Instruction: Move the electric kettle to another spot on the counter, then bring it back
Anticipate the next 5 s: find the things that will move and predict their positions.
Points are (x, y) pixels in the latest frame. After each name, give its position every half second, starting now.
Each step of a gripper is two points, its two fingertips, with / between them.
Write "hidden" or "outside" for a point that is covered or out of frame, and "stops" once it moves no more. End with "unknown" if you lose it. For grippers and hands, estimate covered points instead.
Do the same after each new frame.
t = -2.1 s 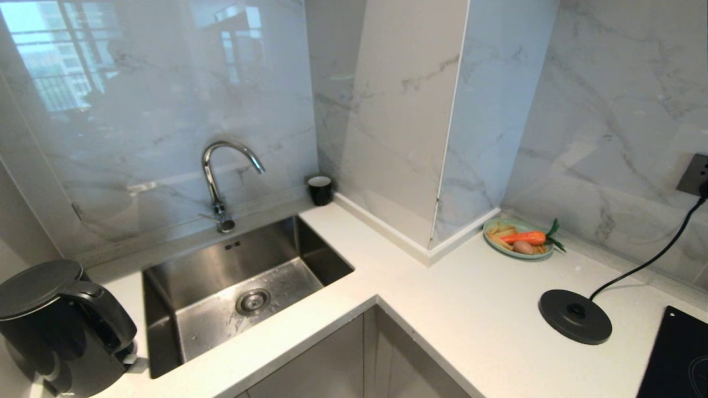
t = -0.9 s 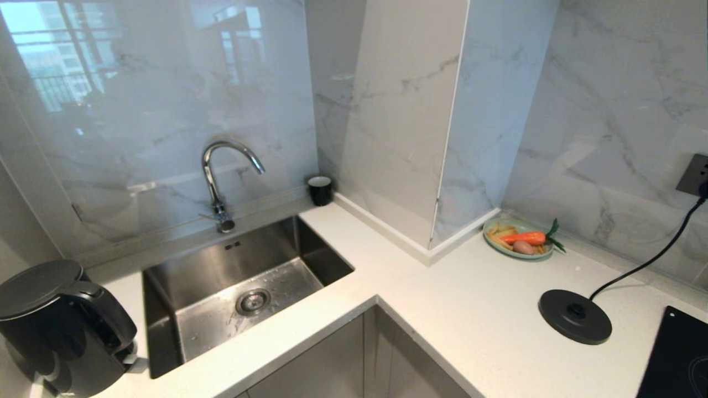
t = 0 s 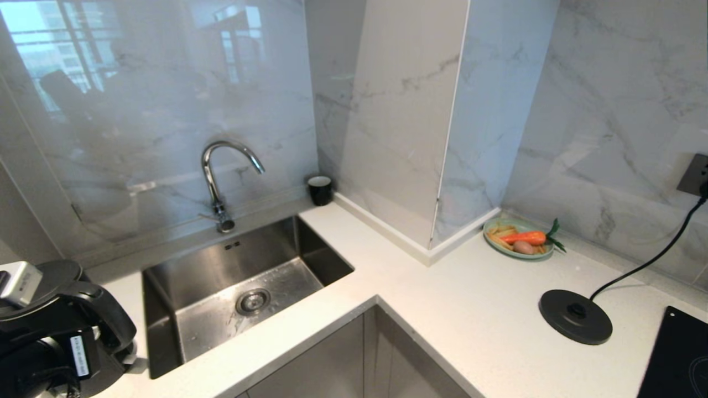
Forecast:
robot's left gripper: (94, 323)/(96, 322) (125, 328)/(127, 328) (108, 334)/(110, 333) (94, 342)/(129, 329) (83, 335)/(135, 315) (91, 326)/(149, 306) (97, 320)/(155, 300) (103, 316)/(160, 297) (104, 314)/(161, 295) (108, 306)/(164, 289) (118, 317)/(171, 299)

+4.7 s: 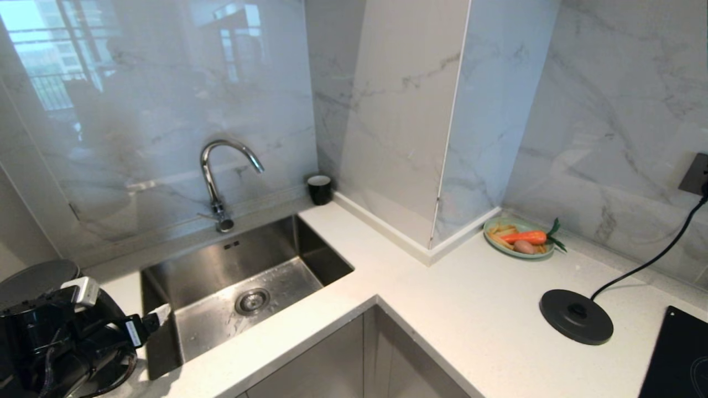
black electric kettle: (65, 328) (66, 328) (66, 328) (67, 327) (68, 326) (70, 326) (75, 323) (88, 314) (110, 301) (141, 291) (157, 288)
robot's left gripper: (116, 318)/(170, 301) (118, 311)/(171, 293) (116, 295)/(168, 279) (115, 292)/(168, 275) (120, 289)/(164, 276) (137, 287)/(149, 283) (137, 282)/(149, 278) (139, 261)/(151, 258) (151, 249)/(163, 247) (203, 244)/(216, 243) (225, 244)/(238, 244)

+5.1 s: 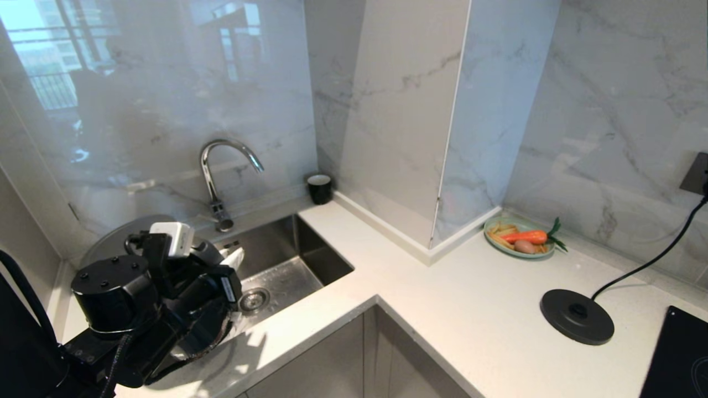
black electric kettle: (158, 289) (160, 287) (166, 284) (169, 282) (173, 281) (173, 281) (173, 281) (171, 282) (169, 283) (181, 281) (209, 279)
robot's left gripper: (226, 244)/(238, 244) (227, 243)/(240, 243) (231, 240)/(244, 239) (233, 237)/(246, 237) (236, 236)/(250, 236) (236, 237)/(249, 237) (235, 237)/(248, 237) (234, 241)/(248, 241) (234, 241)/(248, 241) (241, 232)/(255, 232) (266, 230)/(279, 229)

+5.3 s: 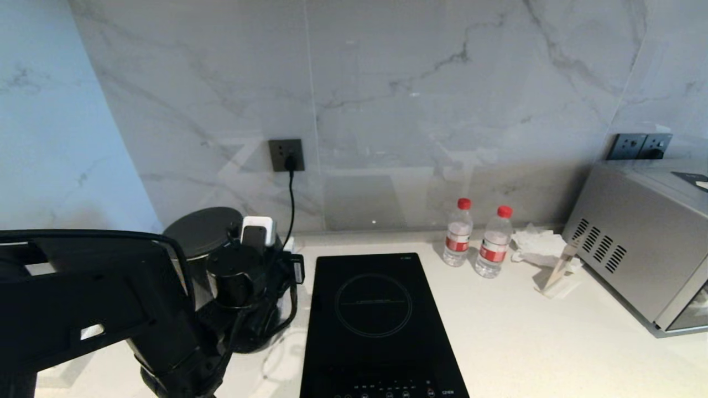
black electric kettle: (223, 277) (238, 280) (244, 285) (237, 284) (238, 285) (242, 286) (249, 287) (246, 287) stops
robot's left gripper: (276, 233)/(289, 233) (288, 235)/(299, 235) (286, 241)/(297, 241) (280, 243)/(291, 242) (281, 247)/(292, 247) (286, 250)/(297, 250) (294, 249)/(305, 249) (292, 246)/(303, 246) stops

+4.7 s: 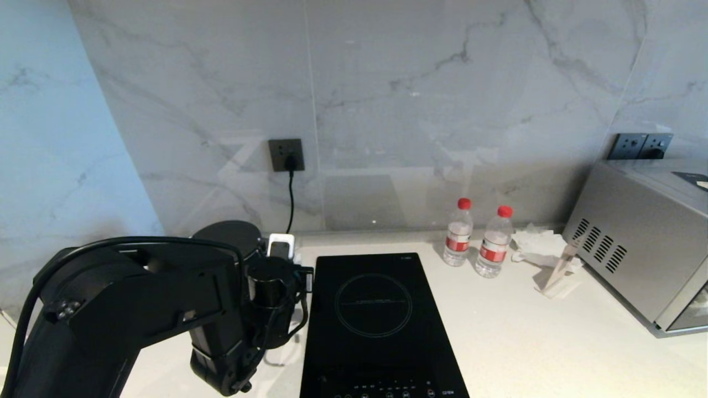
robot's left gripper: (287, 249)/(298, 249) (280, 244)/(301, 244) (270, 253)/(308, 253) (263, 271)/(307, 271) (262, 288)/(312, 289) (294, 299)/(306, 300) (314, 299)/(316, 299) (320, 296)/(322, 296) (307, 293)/(325, 296) (292, 299)/(326, 308) (291, 296)/(330, 307)

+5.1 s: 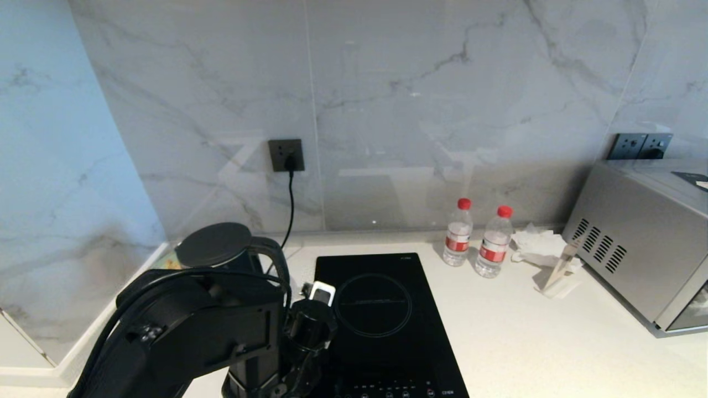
black electric kettle: (232, 286) (232, 286) (231, 285) (222, 280) (217, 277) stops
robot's left gripper: (292, 295)/(331, 306) (294, 294)/(335, 308) (295, 299)/(338, 313) (295, 297)/(338, 311) (289, 292)/(333, 302) (278, 299)/(323, 305) (288, 303)/(334, 310) (287, 297)/(333, 303) (281, 292)/(327, 294) stops

